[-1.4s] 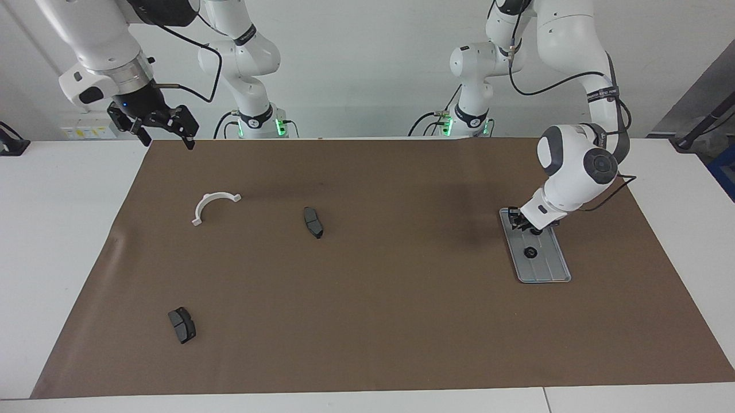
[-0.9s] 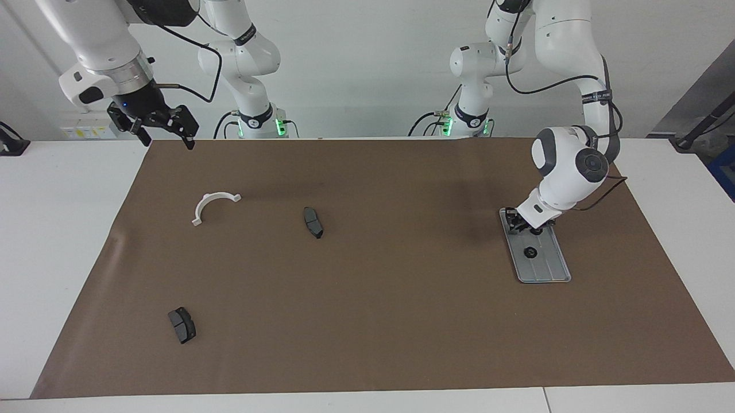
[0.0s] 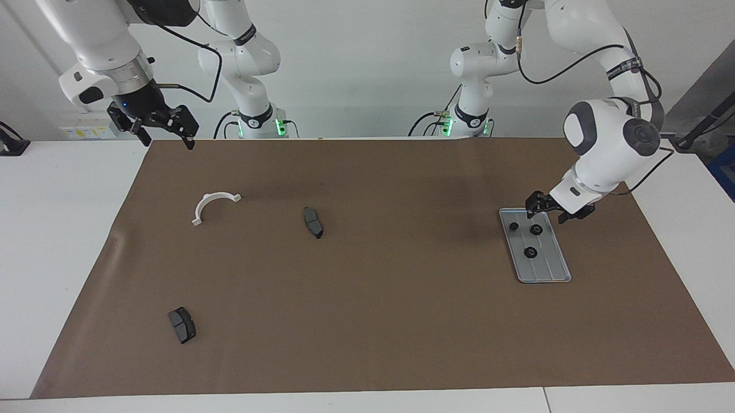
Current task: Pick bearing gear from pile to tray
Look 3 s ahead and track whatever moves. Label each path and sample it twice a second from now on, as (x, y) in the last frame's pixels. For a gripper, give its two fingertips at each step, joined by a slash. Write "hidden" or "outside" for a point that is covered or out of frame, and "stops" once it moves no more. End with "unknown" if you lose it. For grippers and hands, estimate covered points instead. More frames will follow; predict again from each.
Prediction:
robot's left gripper: (531, 217)/(559, 221) (562, 189)/(599, 193) (571, 159)/(611, 162) (579, 119)/(623, 120) (575, 127)/(618, 128) (565, 150)/(607, 151) (560, 153)/(601, 154)

